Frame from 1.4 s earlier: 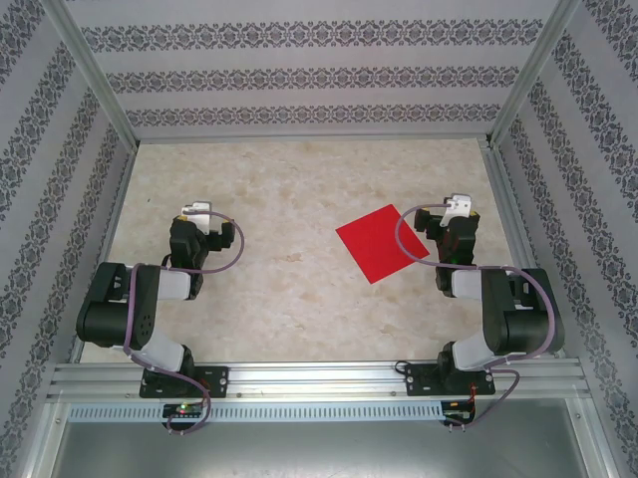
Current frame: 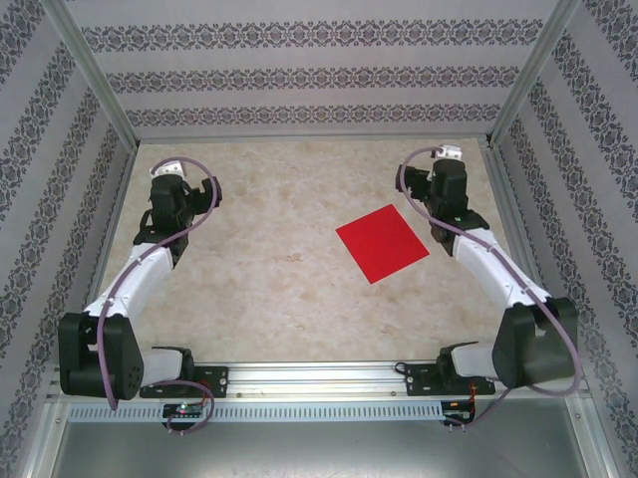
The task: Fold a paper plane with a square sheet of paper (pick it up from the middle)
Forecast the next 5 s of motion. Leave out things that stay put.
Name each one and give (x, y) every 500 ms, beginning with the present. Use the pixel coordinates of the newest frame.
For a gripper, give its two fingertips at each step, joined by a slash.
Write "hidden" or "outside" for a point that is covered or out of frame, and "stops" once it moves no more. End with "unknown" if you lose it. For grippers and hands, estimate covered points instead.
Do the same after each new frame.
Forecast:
red square paper sheet: (382, 243) (373, 249) (365, 254) (358, 259) (358, 259) (353, 261) (328, 270) (323, 273) stops
robot's left gripper: (174, 193)/(209, 183) (190, 205)/(223, 195) (192, 209)/(225, 200) (192, 211)/(225, 201) (194, 212)/(227, 202) (198, 215)/(230, 205) (199, 216)/(230, 206) (199, 218)/(230, 208) (200, 222)/(231, 211) (201, 223)/(232, 212) (208, 227)/(238, 214)
robot's right gripper: (406, 169)/(442, 175) (371, 222)/(401, 233) (345, 244)/(376, 253) (310, 256)/(340, 265) (341, 239)/(373, 248) (341, 252)/(373, 258) (312, 268)/(343, 264) (309, 253)/(343, 251) (309, 258)/(342, 260) (308, 265)/(339, 265) (311, 264)/(336, 265)

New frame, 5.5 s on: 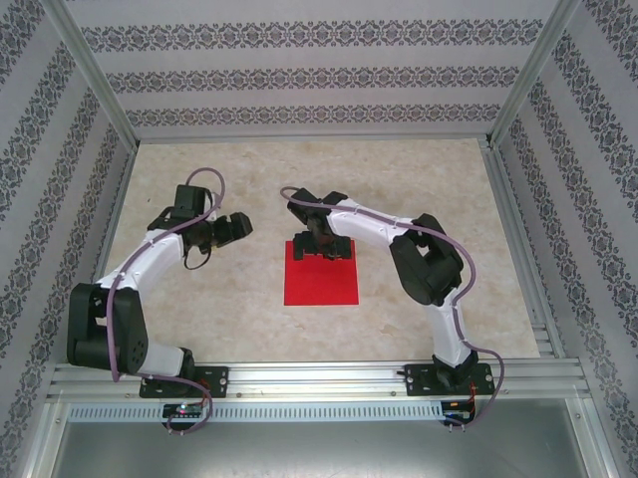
red square paper sheet: (321, 273) (321, 273) (322, 272) (324, 271) (320, 265) (305, 252) (314, 262) stops
robot's left gripper: (223, 241)/(248, 229) (240, 260)/(262, 249) (242, 263)/(264, 252) (242, 265)/(264, 254) (252, 264)/(270, 255) (275, 255)/(289, 247) (288, 262)/(300, 255) (290, 261)/(299, 256) (287, 254)/(295, 249) (287, 251)/(295, 247) (290, 249)/(297, 245)
robot's right gripper: (304, 259)/(337, 259) (300, 268)/(333, 266) (302, 270)/(334, 267) (306, 270)/(334, 268) (309, 261)/(319, 262) (299, 245)/(309, 248) (311, 257)/(328, 260) (316, 258)/(332, 260) stops

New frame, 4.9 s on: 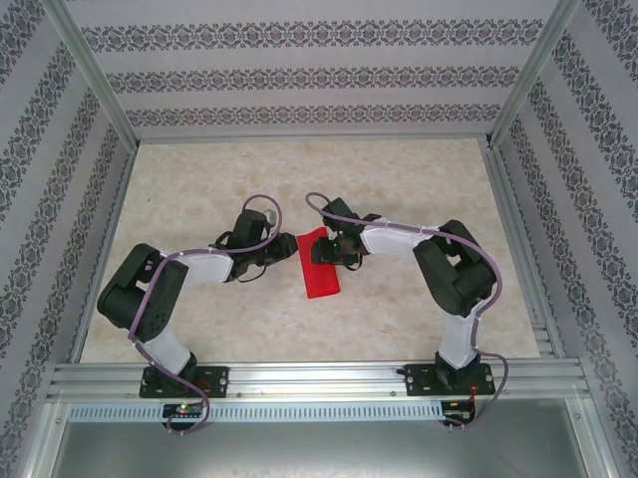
robot's left gripper: (289, 249)/(296, 245) (298, 247)/(304, 244) (302, 253)/(303, 253) stops
robot's right gripper: (318, 261)/(334, 262) (318, 262)/(334, 263) (319, 262)/(334, 263) (319, 262)/(335, 263) (318, 262)/(334, 263) (318, 262)/(334, 263) (316, 259)/(333, 260) (331, 243)/(341, 245) (313, 252)/(313, 252) (318, 259)/(318, 259) (325, 258)/(325, 258)

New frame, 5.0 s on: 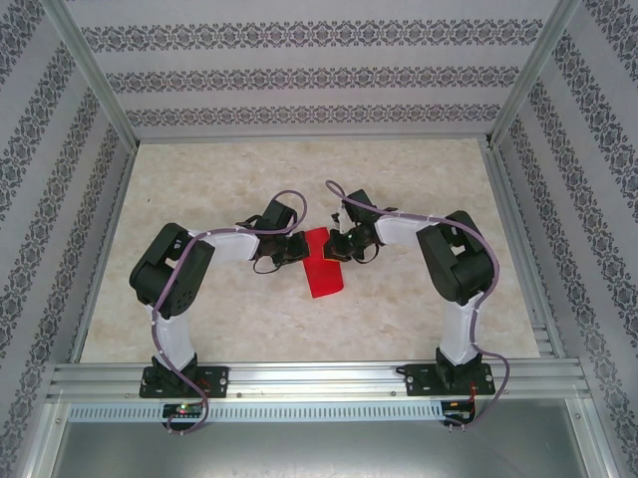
robot's right gripper: (326, 258)/(326, 258) (344, 256)/(344, 256) (315, 245)/(315, 245) (326, 245)/(326, 245) (328, 230)/(328, 230) (319, 237)/(319, 237) (336, 225)/(336, 225) (327, 246)/(327, 246) (328, 264)/(328, 264) (334, 274)/(334, 274) (326, 263)/(326, 264)

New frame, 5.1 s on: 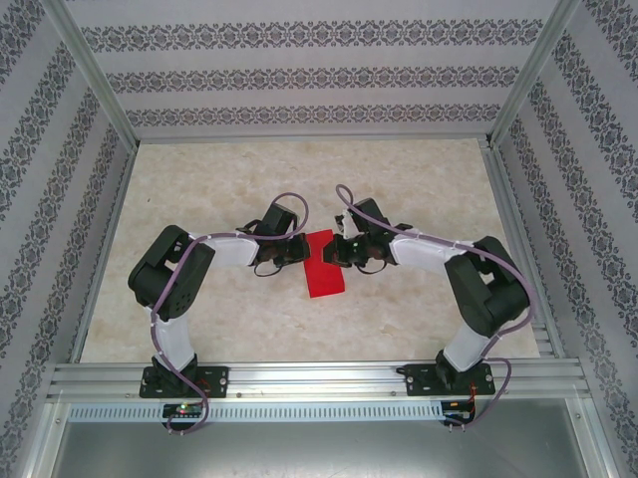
red square paper sheet: (322, 263) (322, 263) (322, 263) (322, 262) (322, 261) (319, 263) (309, 261) stops
robot's left gripper: (305, 258)/(306, 258) (305, 258)/(305, 258) (304, 258)/(305, 258) (307, 253)/(308, 253) (278, 239)/(288, 235) (263, 259)/(275, 254) (256, 268)/(272, 261) (278, 265)/(281, 263) (288, 261)/(288, 261) (304, 273)/(305, 273) (306, 276)/(306, 276)
robot's right gripper: (322, 260)/(322, 260) (327, 278)/(327, 278) (336, 288)/(336, 288) (344, 279)/(344, 279) (329, 262)/(329, 262) (327, 280)/(327, 280) (295, 277)/(295, 277) (307, 249)/(307, 249) (313, 262)/(313, 262) (313, 266)/(314, 266) (316, 268)/(317, 268)

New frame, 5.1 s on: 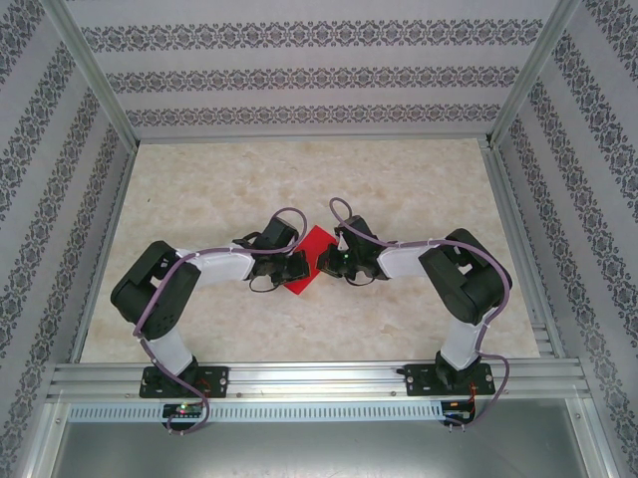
robot's left gripper: (306, 275)/(307, 275) (312, 275)/(313, 275) (312, 278)/(312, 278) (310, 278)/(310, 278) (309, 279)/(310, 278) (309, 278)/(310, 278) (309, 278)/(310, 278) (318, 270)/(318, 270) (319, 270)/(320, 270) (319, 273)/(319, 273) (314, 282)/(314, 282)
robot's right gripper: (317, 267)/(317, 267) (317, 267)/(317, 267) (317, 267)/(317, 267) (317, 264)/(317, 264) (327, 252)/(327, 252) (344, 235)/(344, 235) (324, 249)/(324, 249) (325, 249)/(325, 249) (324, 244)/(324, 244) stops

